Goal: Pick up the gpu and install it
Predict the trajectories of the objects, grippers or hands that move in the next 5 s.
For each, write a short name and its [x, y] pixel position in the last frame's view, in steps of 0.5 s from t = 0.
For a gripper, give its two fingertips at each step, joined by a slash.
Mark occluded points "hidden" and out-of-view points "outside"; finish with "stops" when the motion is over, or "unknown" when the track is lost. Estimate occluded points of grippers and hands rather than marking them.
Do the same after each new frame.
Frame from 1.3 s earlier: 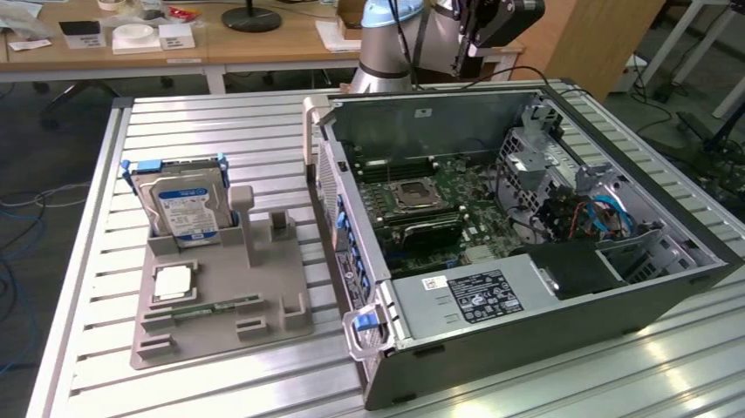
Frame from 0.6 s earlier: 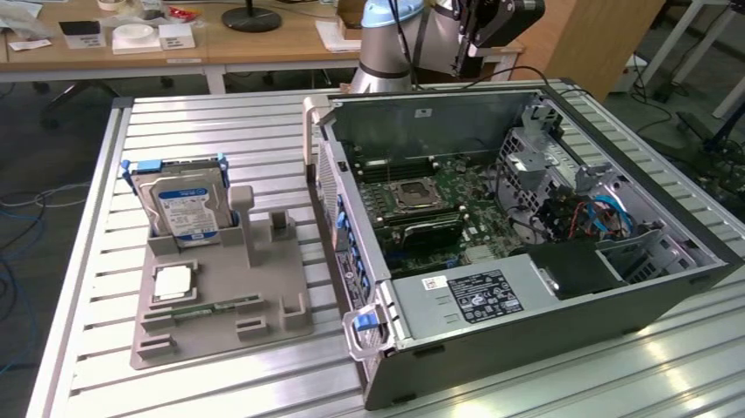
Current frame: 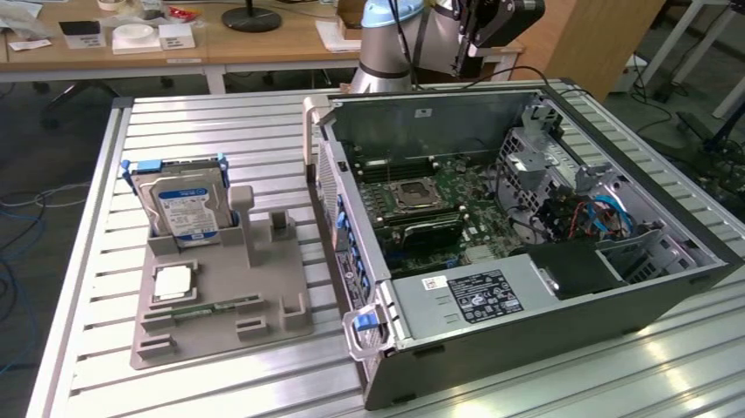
gripper: [463, 75]/[463, 76] [462, 80]/[462, 81] [459, 88]/[460, 89] [457, 96]/[457, 96] [455, 104]/[455, 104] [453, 111]/[453, 111] [451, 117]/[451, 117] [450, 117]/[451, 118] [449, 124]/[449, 125] [447, 131]/[447, 131] [445, 137]/[445, 138]

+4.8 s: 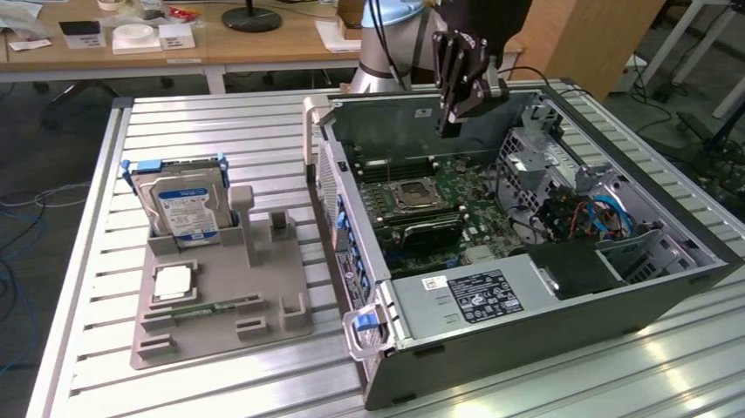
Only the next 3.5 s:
gripper: [445, 135]/[446, 135] [444, 141]/[444, 142] [442, 147]/[442, 148] [440, 153]/[440, 153] [438, 158]/[438, 158] [436, 163]/[436, 163] [435, 168]/[435, 168] [433, 172]/[433, 173]

